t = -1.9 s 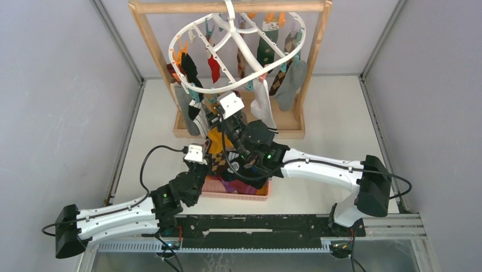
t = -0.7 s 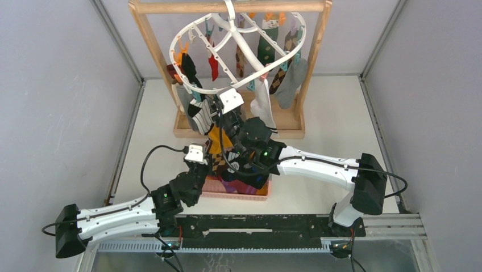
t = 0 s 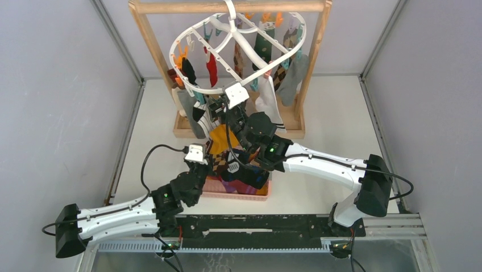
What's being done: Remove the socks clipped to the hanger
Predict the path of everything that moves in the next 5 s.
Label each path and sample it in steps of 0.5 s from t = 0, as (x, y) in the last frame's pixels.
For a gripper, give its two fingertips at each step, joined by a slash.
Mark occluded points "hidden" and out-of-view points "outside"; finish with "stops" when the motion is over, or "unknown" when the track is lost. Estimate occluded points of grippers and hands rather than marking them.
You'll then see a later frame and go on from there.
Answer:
mustard yellow sock: (222, 136) (221, 137) (220, 137) (223, 144) (227, 160) (230, 161) (232, 163) (234, 163) (234, 163) (233, 166) (232, 168)
grey sock: (190, 113) (190, 112) (187, 111) (190, 112) (193, 111) (202, 112) (202, 117) (201, 118) (199, 118) (197, 113) (199, 113)
black and white pinstriped sock: (203, 119) (203, 119) (200, 118) (202, 119) (206, 117) (215, 116) (217, 120) (216, 124) (211, 125) (210, 119) (216, 118)
robot's left gripper: (212, 149)/(212, 149) (212, 149)/(212, 149) (213, 149)/(213, 149) (213, 149)/(213, 149) (212, 149)/(212, 149) (214, 152)/(214, 152) (217, 156)/(217, 156) (213, 161)/(228, 164) (209, 160)/(231, 164) (203, 155)/(226, 157) (205, 158)/(227, 161)
robot's right gripper: (207, 96)/(224, 87) (206, 97)/(224, 88) (206, 98)/(223, 88) (214, 92)/(217, 91) (216, 91)/(218, 90) (224, 97)/(236, 91) (233, 122)/(250, 112) (247, 141)/(263, 132) (243, 151)/(258, 142) (235, 161)/(248, 151) (229, 168)/(239, 159)

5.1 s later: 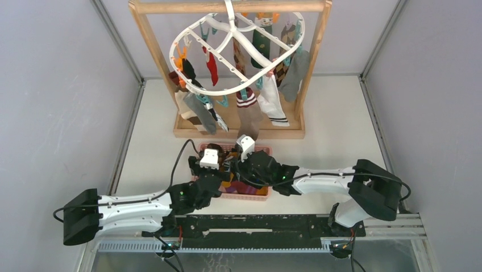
grey sock: (200, 113) (190, 116) (197, 112) stops
black and white pinstriped sock: (217, 118) (204, 122) (210, 119) stops
robot's left gripper: (204, 158)/(227, 161) (204, 157)/(226, 159) (205, 158)/(227, 160) (204, 158)/(226, 159) (197, 160)/(219, 161) (196, 160)/(218, 161) (202, 161)/(224, 163) (206, 160)/(227, 162) (209, 159)/(231, 161) (199, 148)/(220, 146) (183, 151)/(203, 145)
robot's right gripper: (229, 168)/(238, 160) (231, 165)/(234, 162) (231, 166)/(236, 163) (234, 169)/(242, 164) (232, 174)/(242, 165) (242, 186)/(253, 176) (244, 193)/(255, 182) (243, 191)/(254, 180) (249, 179)/(262, 169) (254, 168)/(267, 158) (242, 164)/(254, 154)

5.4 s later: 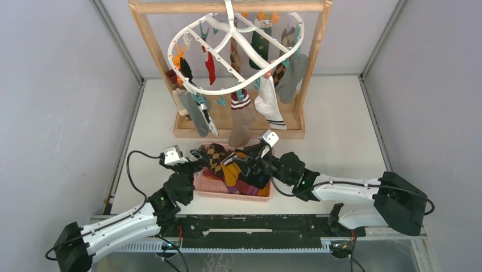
grey sock: (194, 114) (194, 114) (194, 114) (194, 114) (197, 114) (202, 117) (215, 120) (233, 122) (244, 120) (242, 122) (232, 122)
black and white pinstriped sock: (208, 120) (208, 120) (208, 120) (210, 119) (218, 119) (232, 116) (255, 112) (276, 104) (277, 104) (259, 117) (254, 118)
robot's right gripper: (233, 157)/(244, 147) (225, 148)/(234, 139) (212, 133)/(221, 124) (210, 124)/(213, 123) (219, 124)/(219, 124) (232, 122)/(233, 121) (257, 111)/(257, 111) (276, 101)/(276, 101) (277, 104)/(282, 103) (263, 127)/(273, 123) (257, 151)/(268, 145)

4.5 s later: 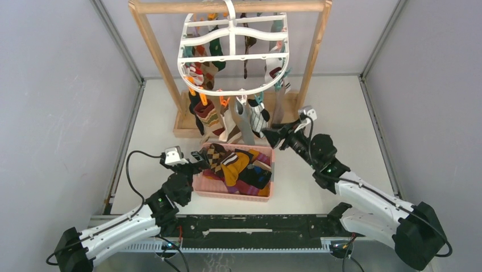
grey sock: (242, 122) (232, 122) (227, 122) (220, 121) (215, 122) (218, 126) (220, 126) (225, 127) (238, 123) (245, 123) (245, 124)
black and white pinstriped sock: (258, 117) (254, 118) (245, 122) (236, 120) (230, 118) (231, 122) (233, 123) (241, 123) (254, 117) (260, 115) (261, 114)
robot's left gripper: (183, 152)/(203, 148) (183, 153)/(204, 149) (182, 152)/(202, 148) (181, 153)/(201, 149) (194, 149)/(213, 151) (206, 146)/(224, 152) (216, 148)/(224, 151) (223, 148)/(223, 148) (236, 141)/(236, 141) (238, 137)/(238, 137) (240, 140)/(240, 140)
robot's right gripper: (263, 128)/(273, 124) (257, 152)/(268, 145) (233, 152)/(244, 144) (216, 135)/(222, 131) (218, 132)/(218, 132) (221, 137)/(221, 137) (223, 142)/(223, 142) (232, 141)/(232, 141) (250, 131)/(250, 130) (250, 136)/(257, 130) (245, 141)/(263, 126)

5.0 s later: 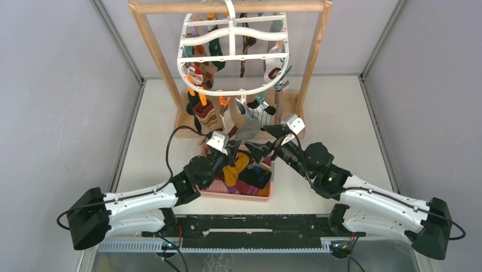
grey sock: (246, 124) (240, 123) (230, 124) (221, 125) (219, 125) (221, 125) (219, 125) (221, 140) (222, 147) (225, 151) (232, 155)
robot's left gripper: (240, 140)/(240, 140) (238, 143)/(238, 143) (230, 141)/(230, 141) (209, 138)/(209, 138) (208, 140)/(208, 140) (208, 140)/(208, 140) (209, 141)/(209, 141) (211, 142)/(211, 142) (211, 142)/(211, 142) (217, 145)/(217, 145) (230, 150)/(230, 150)
robot's right gripper: (245, 142)/(263, 127) (240, 129)/(253, 117) (224, 117)/(237, 106) (224, 115)/(238, 105) (220, 108)/(233, 99) (222, 101)/(236, 93) (222, 99)/(233, 92) (225, 96)/(230, 93) (224, 96)/(230, 93) (229, 108)/(244, 99) (255, 131)/(269, 123)

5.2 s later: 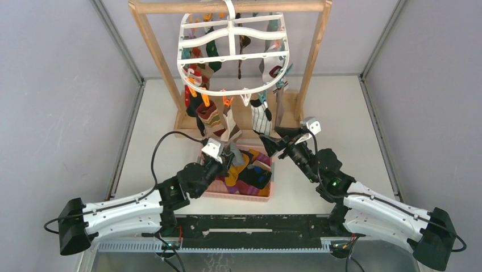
mustard yellow sock: (237, 166) (237, 168) (235, 169) (234, 168) (233, 168) (232, 168) (231, 168) (229, 168) stops
grey sock: (235, 156) (245, 159) (254, 164) (259, 169) (256, 168) (250, 166) (245, 165) (243, 165) stops
black and white pinstriped sock: (261, 116) (261, 117) (253, 117) (248, 116) (245, 121) (241, 120) stops
robot's left gripper: (235, 150)/(235, 150) (248, 158)/(250, 159) (243, 154)/(259, 164) (228, 150)/(247, 160) (202, 146)/(222, 150) (204, 148)/(225, 152) (206, 148)/(226, 152) (206, 148)/(226, 152) (197, 148)/(218, 150) (178, 151)/(198, 145) (173, 152)/(192, 145)
robot's right gripper: (261, 134)/(275, 127) (268, 139)/(283, 132) (266, 140)/(281, 134) (259, 146)/(272, 140) (250, 153)/(262, 146) (251, 163)/(262, 158) (244, 172)/(252, 167) (237, 171)/(247, 165) (237, 172)/(249, 163) (229, 165)/(243, 154) (207, 148)/(221, 136)

